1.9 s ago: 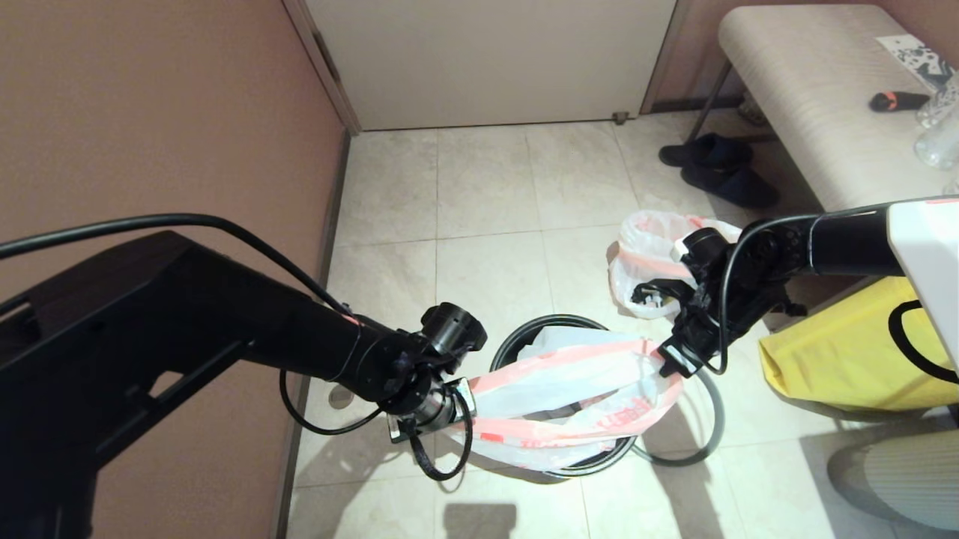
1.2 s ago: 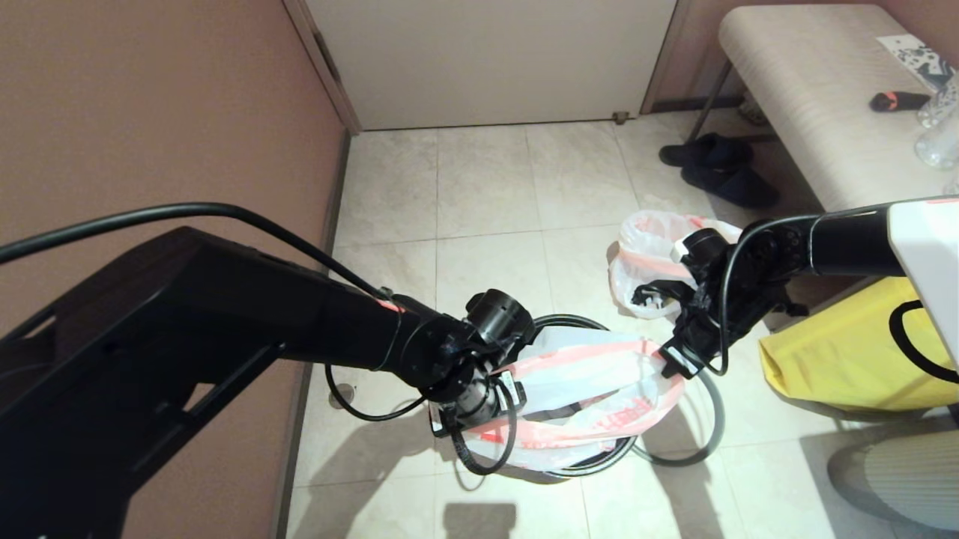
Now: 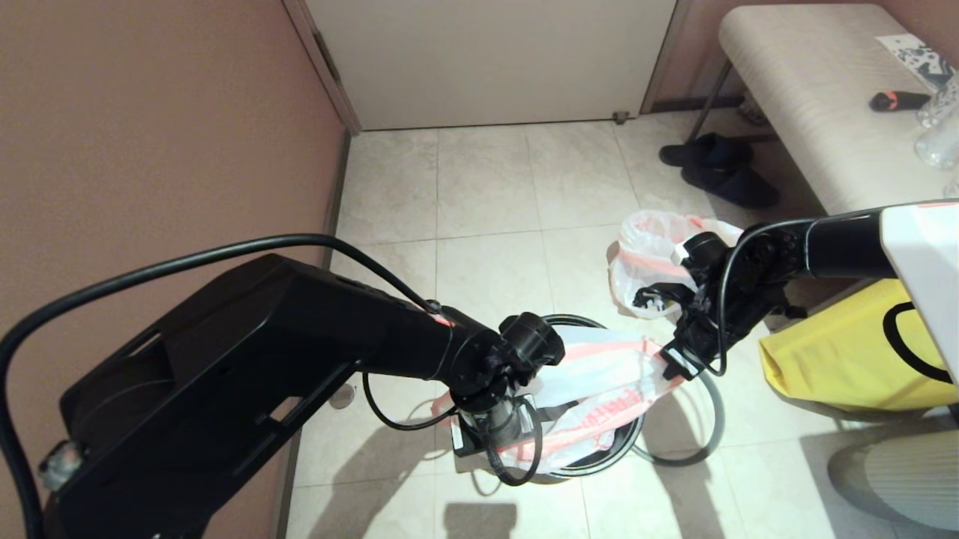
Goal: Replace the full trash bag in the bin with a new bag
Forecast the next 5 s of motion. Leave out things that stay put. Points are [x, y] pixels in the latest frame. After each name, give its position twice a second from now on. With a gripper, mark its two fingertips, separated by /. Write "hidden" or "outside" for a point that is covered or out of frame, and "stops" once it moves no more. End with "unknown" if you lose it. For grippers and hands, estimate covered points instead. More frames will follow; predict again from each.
white trash bag with red trim: [556, 400] [556, 404] [558, 420] stops
robot's left gripper: [496, 439]/[506, 437] [502, 446]/[503, 446] [515, 494]/[517, 494] [509, 528]/[511, 527] [494, 512]/[496, 512] [482, 490]/[495, 486] [457, 479]/[505, 468] [447, 474]/[509, 458] [455, 461]/[457, 461] [443, 453]/[444, 453] [443, 456]/[445, 456]
robot's right gripper: [670, 373]/[671, 372] [672, 379]/[673, 379] [671, 393]/[672, 392] [664, 413]/[665, 413] [655, 409]/[656, 408] [642, 412]/[659, 397] [644, 409]/[672, 385] [661, 411]/[694, 380] [680, 400]/[690, 388] [666, 405]/[667, 404] [654, 416]/[654, 415]

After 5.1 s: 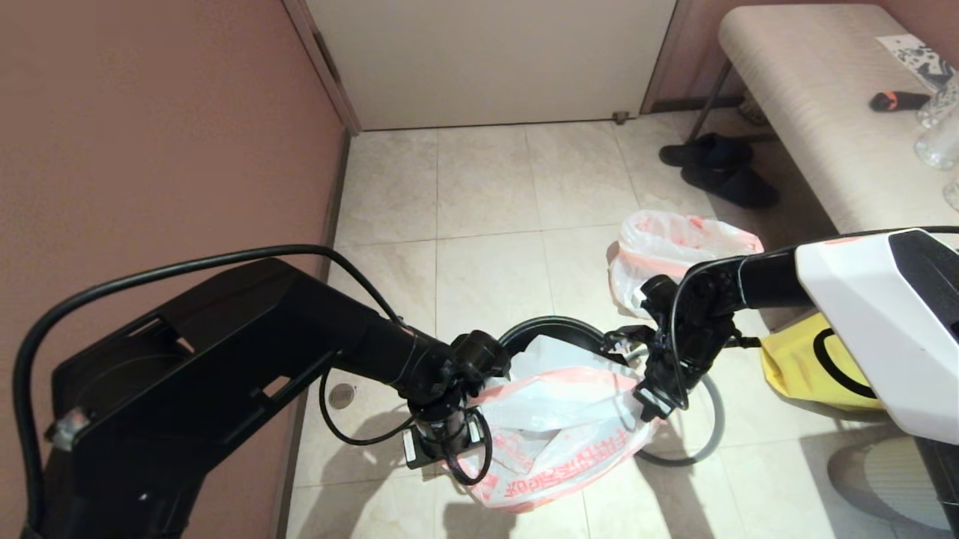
white trash bag with red trim: [554, 424] [547, 423] [544, 404] [550, 407] [549, 406] [545, 409] [545, 409] [549, 409] [547, 409] [543, 409] [538, 410]
robot's left gripper: [448, 451]/[449, 451] [449, 453]/[450, 452] [445, 423]/[446, 422] [447, 401]/[448, 400] [446, 392]/[447, 392] [452, 369]/[453, 369] [448, 380]/[449, 380] [433, 385]/[434, 384] stops
robot's right gripper: [649, 415]/[649, 415] [638, 421]/[639, 421] [637, 415]/[638, 414] [640, 395]/[641, 394] [642, 380]/[643, 379] [635, 368]/[636, 367] [638, 360]/[639, 359] [665, 371]/[666, 371] [648, 403]/[664, 385] [617, 425]/[645, 395] [609, 427]/[643, 396]

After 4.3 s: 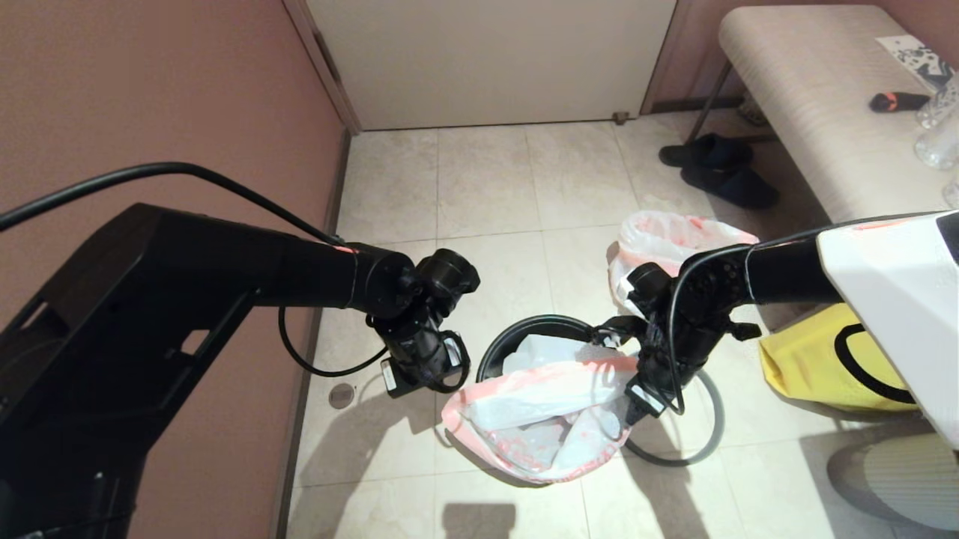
white trash bag with red trim: [545, 409] [540, 409] [535, 410] [572, 445] [584, 445] [575, 431] [570, 434] stops
black round trash bin: [550, 397] [546, 397] [542, 398] [560, 433] [564, 431] [558, 415] stops
robot's left gripper: [434, 382]/[435, 382] [433, 382]/[434, 382] [429, 375]/[430, 374] [429, 367]/[431, 366] [452, 362]/[453, 362] [480, 371]/[481, 371] [488, 363]/[489, 363] [510, 365]/[511, 365] [495, 380]/[496, 380] [504, 403]/[510, 405] [508, 410]/[529, 417]
robot's right gripper: [633, 418]/[657, 391] [610, 426]/[641, 395] [611, 422]/[632, 403] [619, 405]/[624, 401] [625, 382]/[630, 379] [613, 372]/[619, 369] stops

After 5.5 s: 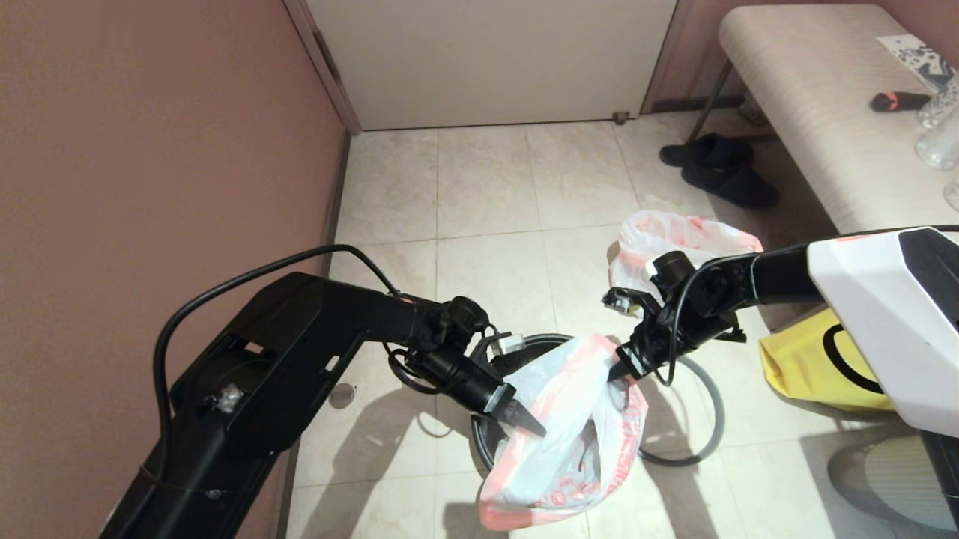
white trash bag with red trim: [568, 434] [565, 433] [562, 430] [560, 428] [561, 430] [562, 430] [563, 429] [563, 427] [562, 425] [558, 421] [548, 412]
robot's left gripper: [517, 424]/[539, 433] [530, 431]/[530, 431] [511, 405]/[511, 405] [482, 370]/[483, 370] [500, 390]/[501, 391] [505, 401]/[521, 405] [505, 426]/[527, 436] [512, 442]/[531, 455] [525, 450]/[526, 450] [501, 407]/[501, 407] [479, 381]/[480, 381]

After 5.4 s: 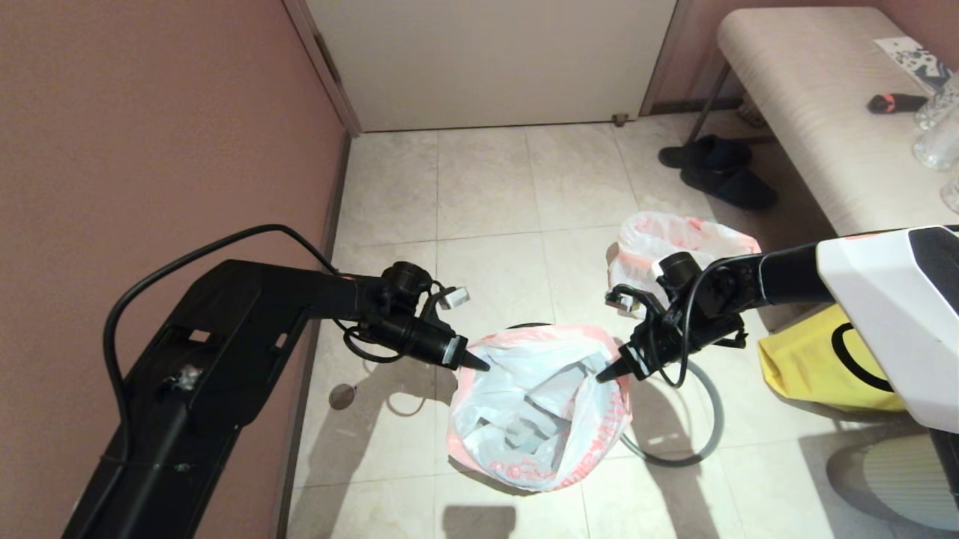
white trash bag with red trim: [539, 406] [545, 419] [545, 424] [548, 428] [551, 433] [550, 433] [550, 433] [548, 426] [543, 412] [538, 400] [542, 424]
black round trash bin: [542, 404] [547, 416] [547, 420] [549, 424] [551, 428] [551, 428] [551, 428] [549, 423] [545, 412] [541, 401] [545, 422]
robot's left gripper: [474, 367]/[475, 367] [469, 363]/[469, 363] [471, 362]/[472, 362] [473, 374]/[474, 374] [465, 396]/[472, 397] [449, 380]/[477, 383] [460, 371]/[478, 370] [492, 344]/[493, 344] [488, 310]/[489, 309] [499, 320]/[500, 320] [498, 323]/[499, 323]
robot's right gripper: [609, 379]/[613, 376] [612, 387]/[616, 384] [614, 391]/[617, 389] [615, 394]/[619, 391] [614, 390]/[617, 388] [613, 388]/[617, 385] [613, 386]/[616, 383] [609, 379]/[613, 377] [601, 343]/[605, 342] [592, 344]/[596, 343] [582, 368]/[603, 360]

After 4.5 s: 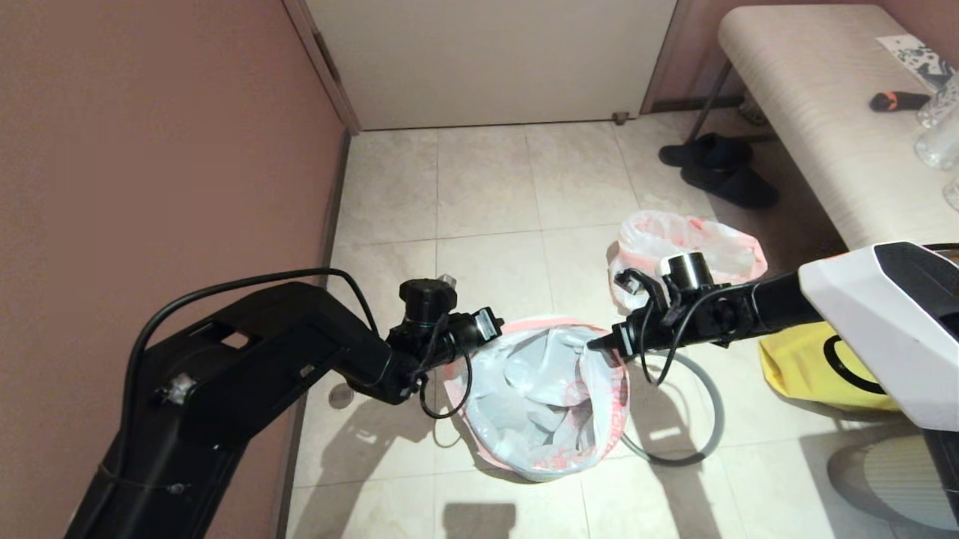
white trash bag with red trim: [538, 398] [542, 424] [542, 425] [542, 425] [542, 425] [549, 409] [556, 419] [558, 425] stops
black round trash bin: [541, 400] [545, 422] [545, 424] [545, 424] [545, 424] [552, 410] [557, 420] [558, 426] stops
robot's left gripper: [499, 321]/[499, 321] [498, 323]/[499, 323] [493, 315]/[494, 315] [440, 306]/[440, 306] [400, 311]/[401, 311] [424, 324]/[425, 324] [436, 338]/[437, 338] stops
robot's right gripper: [592, 344]/[597, 342] [582, 366]/[602, 358] [602, 381]/[626, 371] [578, 341]/[579, 341] [561, 348]/[562, 348] [565, 329]/[566, 329] [570, 316]/[571, 315] [568, 320]/[569, 320] [575, 326]/[576, 325] [582, 336]/[583, 335] [593, 330]/[594, 330]

